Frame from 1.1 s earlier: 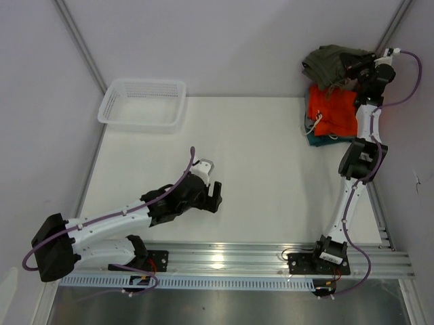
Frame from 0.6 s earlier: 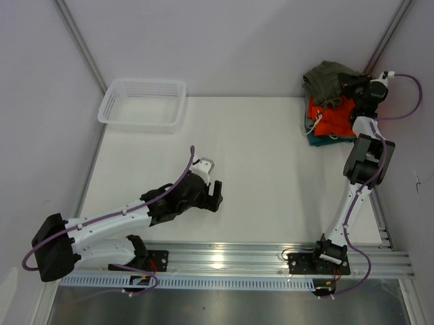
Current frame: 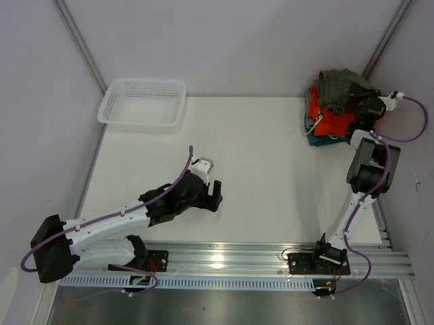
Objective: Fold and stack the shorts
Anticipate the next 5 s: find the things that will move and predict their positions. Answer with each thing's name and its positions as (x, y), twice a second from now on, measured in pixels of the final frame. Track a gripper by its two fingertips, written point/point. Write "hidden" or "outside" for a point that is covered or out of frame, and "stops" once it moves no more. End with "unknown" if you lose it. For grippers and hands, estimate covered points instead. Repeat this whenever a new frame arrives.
olive green shorts: (344, 90) (345, 98) (346, 98) (345, 96) (345, 98) stops
robot's right gripper: (355, 85)/(355, 86) (355, 103)/(354, 104) (352, 106)/(351, 110) (350, 102)/(349, 111) (350, 100)/(348, 118) (354, 107)/(354, 128) (369, 99)/(367, 120) (353, 75)/(352, 88) (333, 79)/(331, 89) (336, 79)/(332, 89) (343, 73)/(341, 85)

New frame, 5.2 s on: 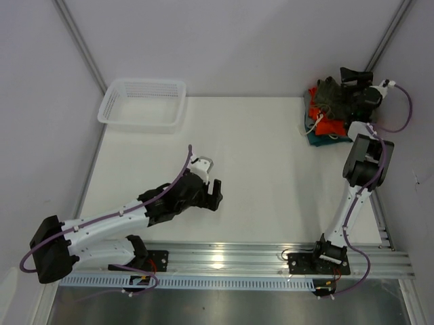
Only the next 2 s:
robot's left gripper: (202, 188)/(221, 196) (193, 175)/(214, 180) (173, 176)/(196, 178) (162, 183)/(184, 183) (161, 184)/(184, 183)
robot's right gripper: (343, 69)/(343, 83) (322, 91)/(337, 100) (269, 166)/(289, 163) (275, 185)/(295, 182) (275, 185)/(295, 183)

